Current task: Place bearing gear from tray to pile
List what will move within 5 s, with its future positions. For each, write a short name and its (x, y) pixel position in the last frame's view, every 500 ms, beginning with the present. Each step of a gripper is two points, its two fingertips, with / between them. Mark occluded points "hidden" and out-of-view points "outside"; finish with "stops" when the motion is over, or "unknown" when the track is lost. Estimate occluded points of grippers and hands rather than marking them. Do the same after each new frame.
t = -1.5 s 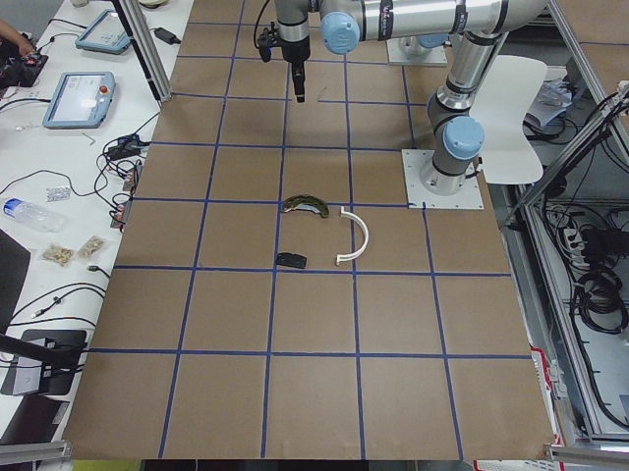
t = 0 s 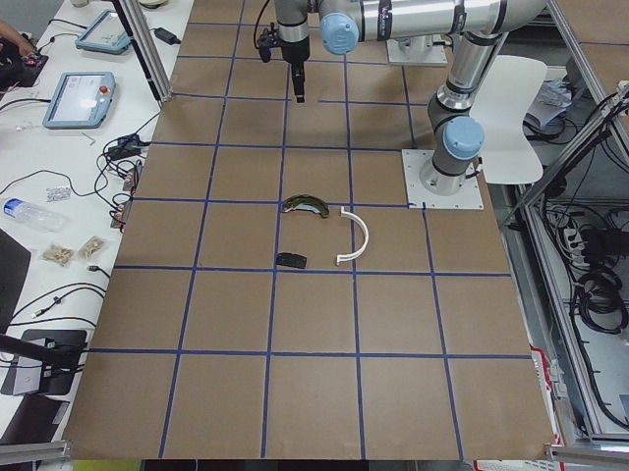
robot's right gripper: outside outside outside outside outside outside outside outside outside outside (277, 9)/(277, 6)

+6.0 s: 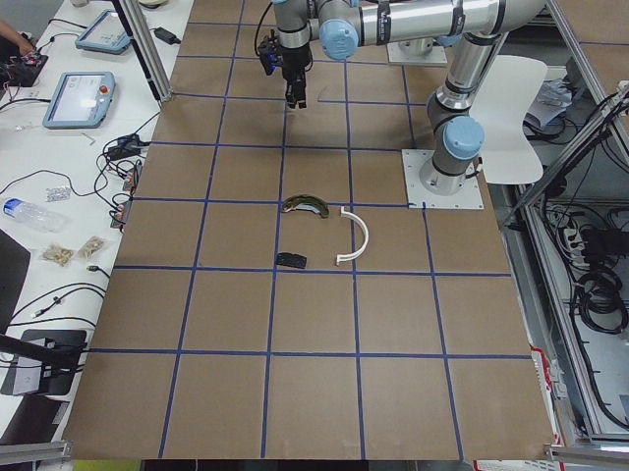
small black bearing gear: (292, 106) (292, 111) (293, 116) (293, 116) (293, 116) (293, 116) (293, 116) (293, 116) (282, 122) (271, 129) (278, 159)
robot's left gripper: (303, 109)/(302, 90) (297, 110)/(296, 91) (288, 107)/(288, 89) (283, 105)/(283, 88) (286, 110)/(288, 94) (292, 118)/(294, 103) (295, 121)/(296, 110) (296, 120)/(296, 114) (289, 117)/(289, 113) (274, 129)/(274, 125) (278, 164)/(278, 158)
robot's right gripper: (293, 107)/(294, 103) (288, 101)/(290, 90) (272, 48)/(269, 36) (283, 1)/outside outside outside outside outside outside outside outside

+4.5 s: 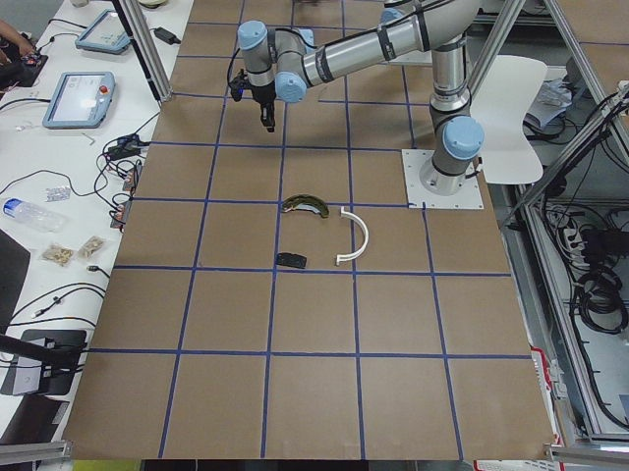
small black bearing gear: (270, 130) (278, 160) (287, 186) (298, 203) (307, 218) stops
small black bearing gear: hidden hidden hidden hidden (283, 21) (294, 58) (304, 94) hidden (309, 117) stops
robot's left gripper: (273, 130)/(274, 126) (278, 165)/(278, 160) (300, 207)/(300, 201) (308, 217)/(307, 212) (309, 219)/(309, 214) (309, 220)/(309, 214) (305, 222)/(304, 204) (287, 200)/(286, 177) (277, 151)/(274, 129) (281, 121)/(283, 102) (292, 116)/(295, 99)
robot's right gripper: outside outside outside outside (284, 17)/(281, 14) (293, 61)/(291, 57) (307, 100)/(306, 96) (308, 112)/(307, 106) (277, 64)/(280, 50) (274, 7)/outside outside

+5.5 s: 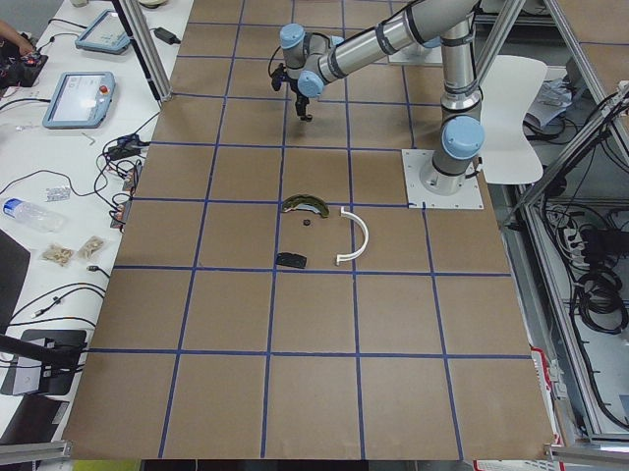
small black bearing gear: (309, 117) (309, 117) (308, 117) (308, 117) (305, 117) (290, 118) (287, 150) (290, 187) (293, 221) (299, 224) (302, 227)
robot's left gripper: (305, 121)/(308, 105) (312, 122)/(313, 112) (312, 122)/(314, 113) (312, 122)/(313, 115) (307, 119)/(308, 115) (288, 122)/(289, 117) (275, 159)/(276, 154) (284, 204)/(284, 197) (299, 220)/(299, 214) (306, 224)/(306, 217) (310, 224)/(311, 218)
robot's right gripper: (302, 0)/outside outside outside stops

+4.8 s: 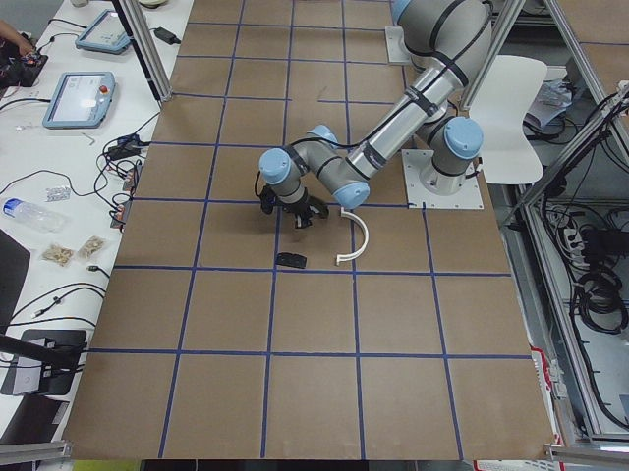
robot's left gripper: (310, 224)/(310, 217) (310, 226)/(310, 220) (309, 230)/(310, 224) (308, 232)/(309, 225) (305, 230)/(307, 215) (289, 195)/(290, 171) (274, 126)/(277, 105) (283, 94)/(287, 74) (292, 83)/(296, 64) (296, 86)/(300, 66) (297, 85)/(301, 65)

